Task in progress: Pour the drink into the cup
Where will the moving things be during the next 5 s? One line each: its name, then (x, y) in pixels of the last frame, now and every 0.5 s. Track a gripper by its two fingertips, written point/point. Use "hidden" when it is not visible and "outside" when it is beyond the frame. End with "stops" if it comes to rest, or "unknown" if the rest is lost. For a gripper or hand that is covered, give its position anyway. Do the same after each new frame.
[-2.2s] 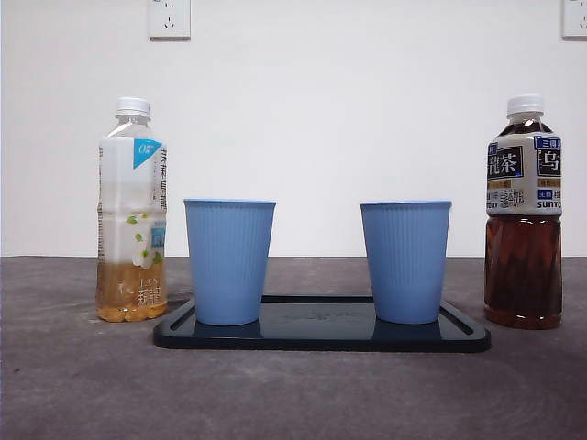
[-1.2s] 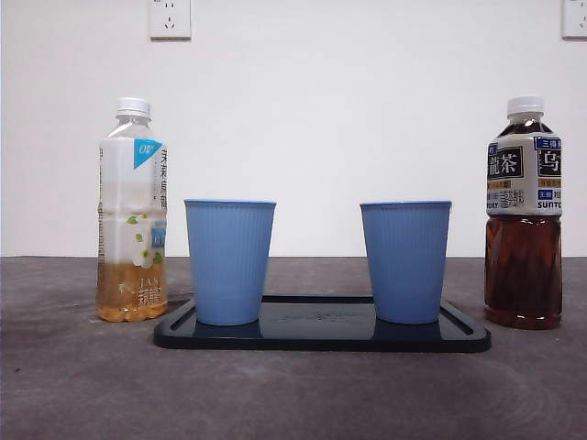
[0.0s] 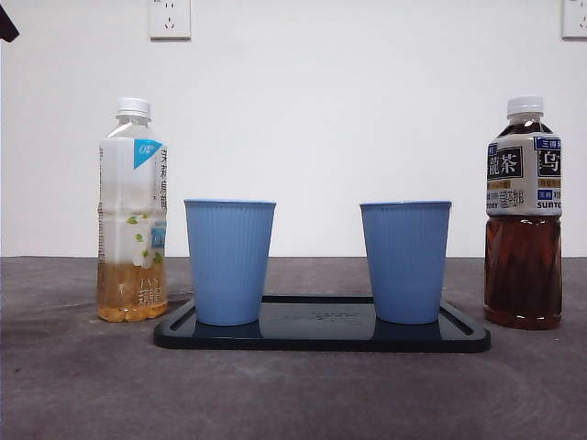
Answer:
dark oolong tea bottle: (524, 214) (524, 214) (524, 214) (525, 214) (533, 210) (549, 167) (561, 88) (552, 97) (536, 124) (528, 130) (527, 109)
right gripper: outside (534, 165)/(585, 189) (495, 211)/(574, 226) (482, 220)/(552, 231) (491, 218)/(549, 228) (514, 180)/(566, 181) (548, 116)/(581, 102) (566, 134)/(582, 115) (559, 158)/(575, 136) (551, 163)/(568, 140) (534, 138)/(561, 120)

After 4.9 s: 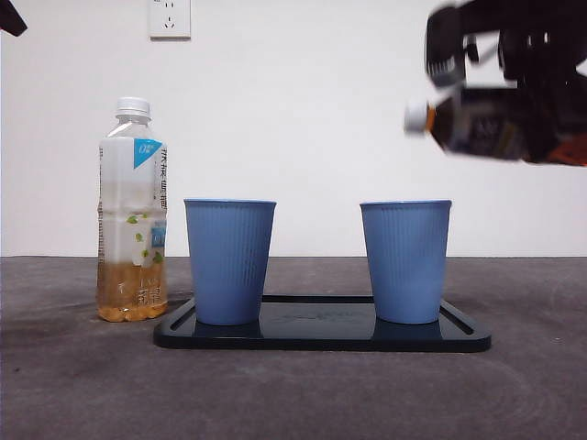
dark oolong tea bottle: (520, 126) (555, 44) (540, 154) (513, 201) (512, 214) stops
left gripper: (22, 32)/(0, 82) (20, 38)/(0, 88) (20, 38)/(0, 88) (20, 38)/(0, 88) (20, 38)/(0, 88) (40, 47)/(6, 96) (87, 65)/(21, 116) (153, 215)/(79, 234) (172, 256)/(104, 269) (166, 241)/(111, 250) (161, 242)/(107, 248)
right gripper: (537, 160)/(558, 138) (520, 57)/(572, 50) (503, 166)/(558, 170) (477, 210)/(533, 212) (470, 227)/(536, 228) (479, 223)/(558, 227) (509, 197)/(585, 211) (559, 56)/(585, 94) outside outside outside

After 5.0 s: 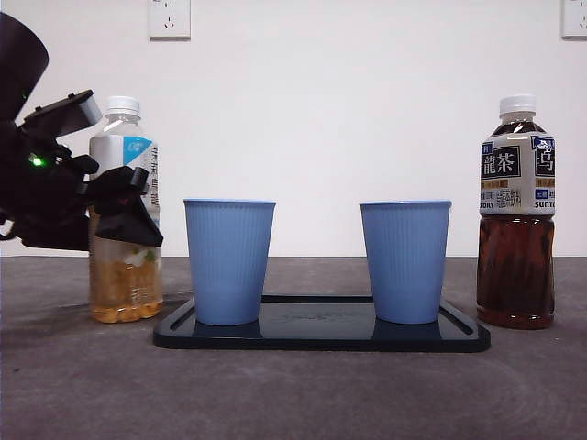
white-label amber tea bottle: (125, 212) (92, 178) (82, 115) (89, 120) (100, 127) (107, 124) (111, 119) (127, 94) (125, 59) (116, 123) (120, 177)
left gripper: (160, 242)/(107, 247) (109, 218)/(64, 209) (63, 158)/(38, 145) (54, 156)/(38, 142) (64, 158)/(45, 147) (71, 156)/(48, 146) (80, 152)/(57, 140) (127, 136)/(88, 105) (156, 95)/(98, 87) (152, 163)/(95, 164) (155, 214)/(101, 217)

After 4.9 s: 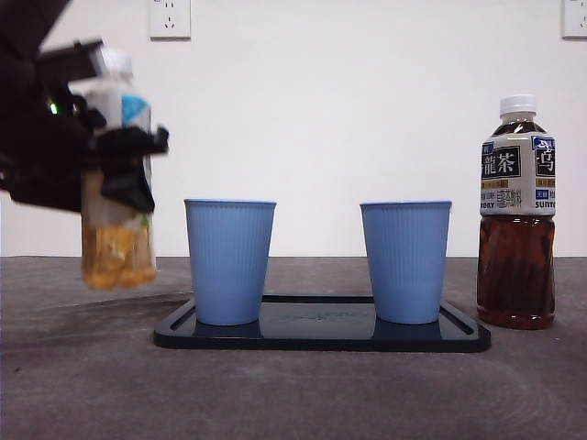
white-label amber tea bottle: (116, 171) (129, 198) (126, 212) stops
left gripper: (152, 210)/(98, 212) (162, 231)/(110, 235) (161, 246)/(105, 250) (168, 243)/(92, 249) (147, 193)/(65, 211) (80, 107)/(13, 152) (10, 40)/(0, 53) (8, 42)/(0, 52) outside outside outside

